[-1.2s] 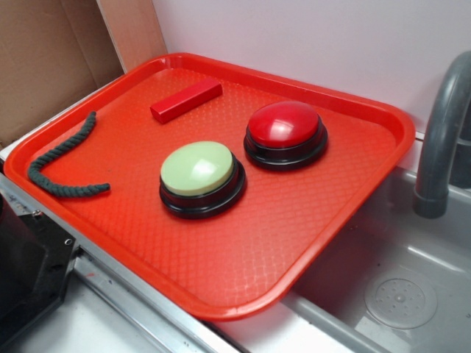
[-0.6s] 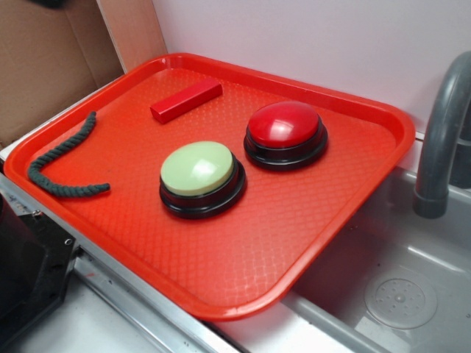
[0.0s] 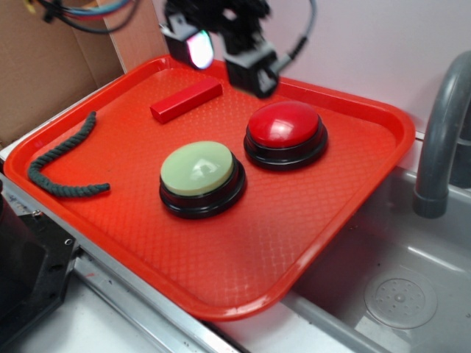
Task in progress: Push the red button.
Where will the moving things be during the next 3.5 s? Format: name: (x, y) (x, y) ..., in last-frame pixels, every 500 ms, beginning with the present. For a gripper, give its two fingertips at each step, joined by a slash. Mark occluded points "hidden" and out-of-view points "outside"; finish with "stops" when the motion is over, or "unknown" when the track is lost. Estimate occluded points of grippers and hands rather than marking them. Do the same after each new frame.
robot's right gripper: (208, 72)/(258, 93) (231, 86)/(271, 114) (253, 116)/(293, 143) (254, 119)/(290, 143) (222, 43)/(254, 59) (201, 37)/(234, 55) (167, 22)/(197, 41) (152, 3)/(182, 24)

